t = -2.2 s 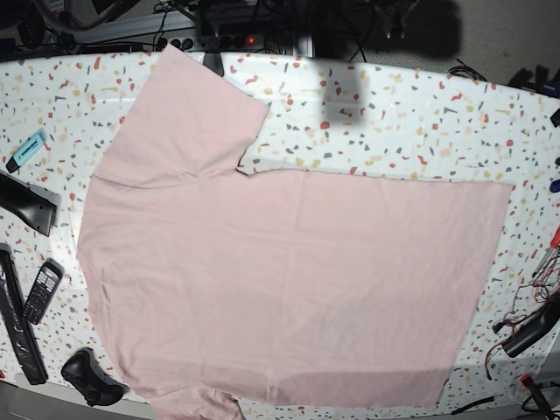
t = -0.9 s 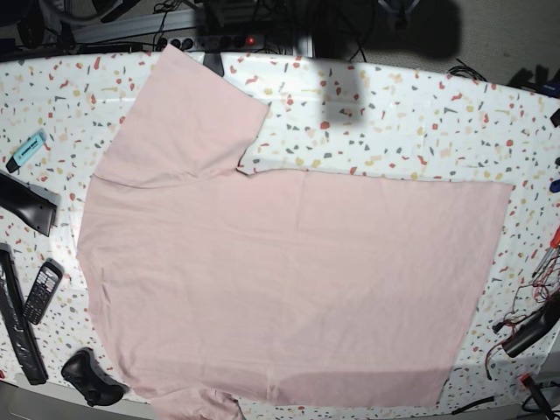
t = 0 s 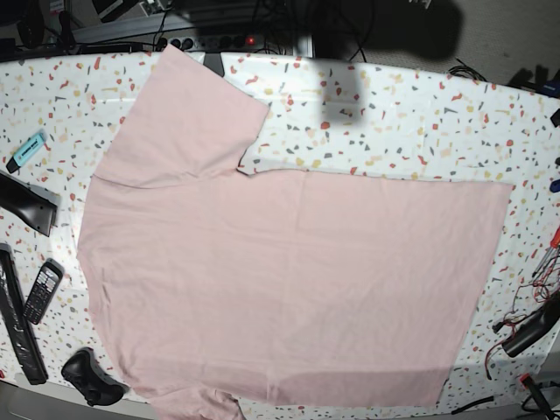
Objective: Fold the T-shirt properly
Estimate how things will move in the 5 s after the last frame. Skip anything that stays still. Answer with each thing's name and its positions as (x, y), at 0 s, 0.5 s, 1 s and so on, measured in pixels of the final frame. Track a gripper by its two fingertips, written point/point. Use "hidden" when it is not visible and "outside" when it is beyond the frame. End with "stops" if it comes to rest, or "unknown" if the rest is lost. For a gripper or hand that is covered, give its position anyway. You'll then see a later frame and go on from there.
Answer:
robot's left gripper: outside (448, 22)/(443, 18) (484, 118)/(472, 102) (507, 184)/(497, 167) (493, 196)/(487, 180) (489, 201)/(483, 185) (485, 191)/(484, 189) (468, 194)/(467, 193) (474, 197)/(473, 195) stops
robot's right gripper: outside (147, 25)/(141, 29) (108, 76)/(99, 84) (104, 112)/(86, 127) (100, 115)/(82, 130) (100, 115)/(83, 130) (93, 117)/(76, 133) (125, 117)/(114, 134) (121, 105)/(115, 123) (147, 110)/(143, 128) (150, 123)/(150, 123)

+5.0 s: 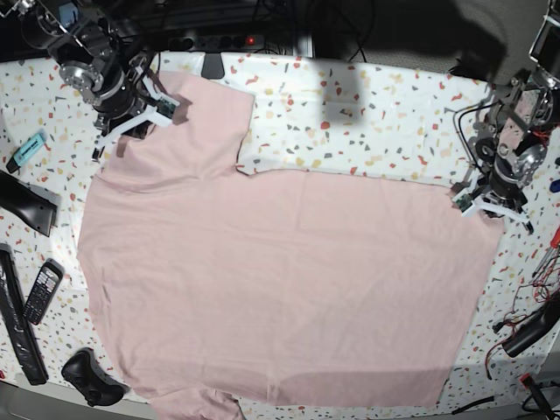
pink T-shirt: (267, 267) (276, 248) (286, 229) (287, 225) (286, 223) (283, 217) (281, 212) (280, 201) (278, 210) (274, 226) (272, 231)
robot's left gripper: (478, 197)/(477, 195) (501, 161)/(500, 159) (507, 120)/(506, 118) (502, 125)/(501, 124) (502, 126)/(501, 125) (502, 126)/(501, 125) (508, 128)/(507, 126) (513, 112)/(512, 110) (533, 142)/(532, 141) (509, 179)/(508, 178) (501, 206)/(500, 204)
robot's right gripper: (150, 123)/(150, 123) (122, 107)/(122, 107) (108, 60)/(108, 61) (115, 93)/(98, 117) (141, 71)/(127, 97) (165, 87)/(164, 89) (134, 83)/(134, 83) (126, 33)/(125, 34) (105, 104)/(104, 105) (118, 141)/(117, 141) (118, 155)/(118, 155)

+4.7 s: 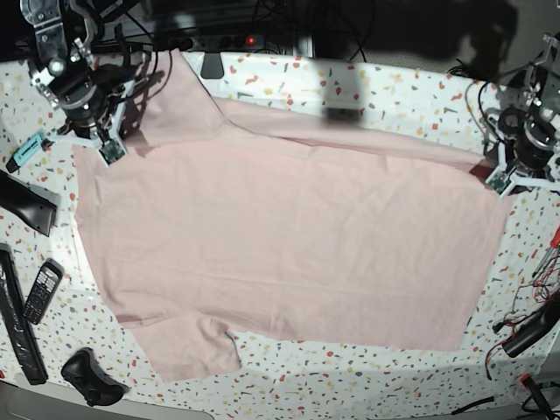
robot's left gripper: (502, 196)/(501, 195) (506, 223)/(505, 222) (496, 213)/(494, 212) (530, 234)/(512, 225) (529, 228)/(511, 219) (520, 227)/(503, 217) stops
robot's right gripper: (118, 153)/(118, 153) (115, 165)/(115, 165) (117, 171)/(116, 171) (109, 184)/(101, 188) (122, 167)/(105, 179) (150, 96)/(136, 112) (144, 72)/(128, 95) (171, 76)/(160, 101) (170, 94)/(170, 95) (148, 124)/(148, 125) (149, 85)/(137, 108)

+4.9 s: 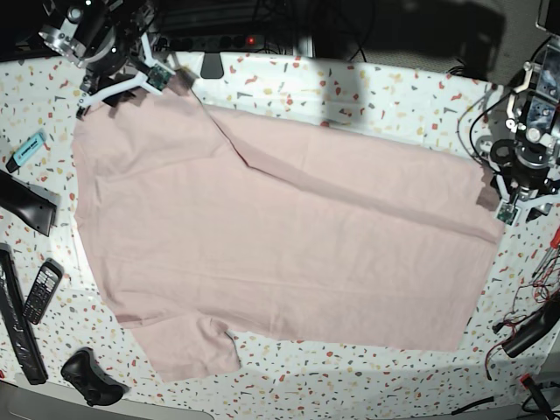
robot's right gripper: (146, 82)/(134, 104) (137, 87)/(126, 109) (135, 92)/(125, 113) (142, 90)/(132, 111) (152, 99)/(143, 115) (145, 140)/(143, 141) (155, 167)/(154, 169) (154, 130)/(153, 131) (151, 121)/(150, 123) (152, 133)/(151, 135) (153, 130)/(151, 133)

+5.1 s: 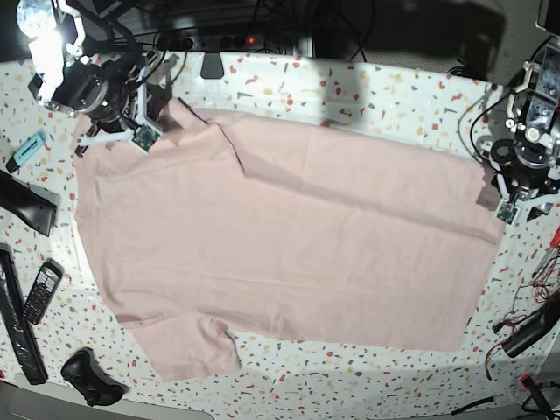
robot's left gripper: (522, 226)/(504, 216) (522, 226)/(504, 216) (522, 226)/(504, 216) (521, 227)/(504, 217) (521, 227)/(504, 217) (521, 227)/(504, 217) (491, 218)/(490, 218) (451, 195)/(451, 195) (454, 161)/(454, 161) (450, 154)/(450, 154) (464, 212)/(464, 212)
robot's right gripper: (153, 130)/(151, 133) (161, 164)/(160, 166) (189, 170)/(187, 171) (215, 173)/(214, 174) (252, 181)/(251, 182) (263, 172)/(248, 185) (183, 172)/(183, 172) (163, 146)/(162, 146) (140, 131)/(140, 131) (120, 130)/(120, 130) (120, 130)/(119, 130)

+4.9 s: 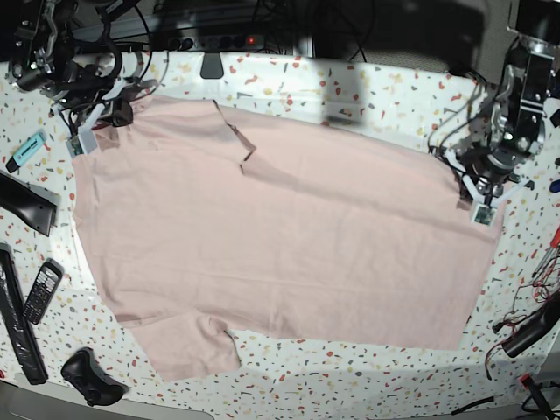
pink T-shirt: (272, 233) (272, 233) (272, 233) (272, 233) (275, 231) (277, 230) (277, 230) (278, 226) (282, 220) (285, 213) (285, 212)
robot's left gripper: (461, 205)/(461, 205) (504, 214)/(495, 205) (478, 174)/(476, 159) (481, 156)/(481, 155) (495, 165)/(493, 153) (496, 173)/(494, 161) (497, 159)/(497, 158) (496, 130)/(496, 130) (493, 107)/(493, 107) stops
robot's right gripper: (120, 130)/(119, 130) (120, 129)/(119, 129) (120, 129)/(119, 129) (120, 126)/(119, 127) (120, 126)/(119, 127) (120, 126)/(119, 126) (120, 126)/(120, 126) (90, 119)/(90, 119) (86, 112)/(85, 112) (73, 145)/(73, 145) (78, 126)/(78, 126)

